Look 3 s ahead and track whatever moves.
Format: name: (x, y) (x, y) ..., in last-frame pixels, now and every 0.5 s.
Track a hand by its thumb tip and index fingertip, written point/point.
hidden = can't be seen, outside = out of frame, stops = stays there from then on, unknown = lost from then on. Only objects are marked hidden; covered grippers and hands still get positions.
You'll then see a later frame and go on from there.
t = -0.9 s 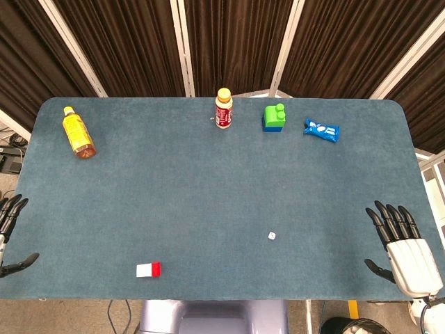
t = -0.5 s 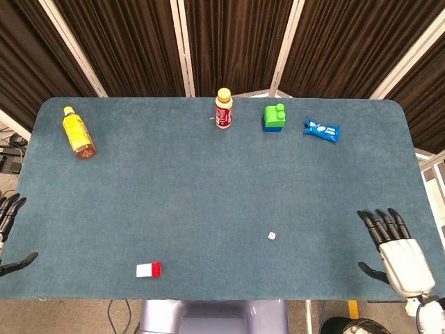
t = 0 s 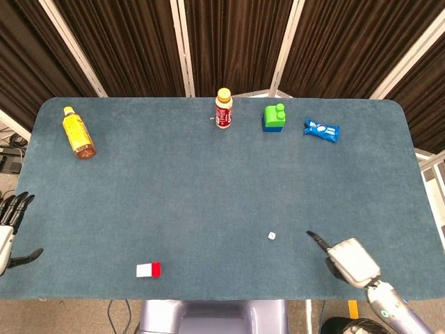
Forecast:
right robot hand: (327, 260)/(307, 232) (301, 259)/(278, 241) (297, 256)/(274, 238) (295, 255)/(273, 236) (303, 254)/(281, 234) (309, 243)/(289, 221) (330, 237)/(315, 200)

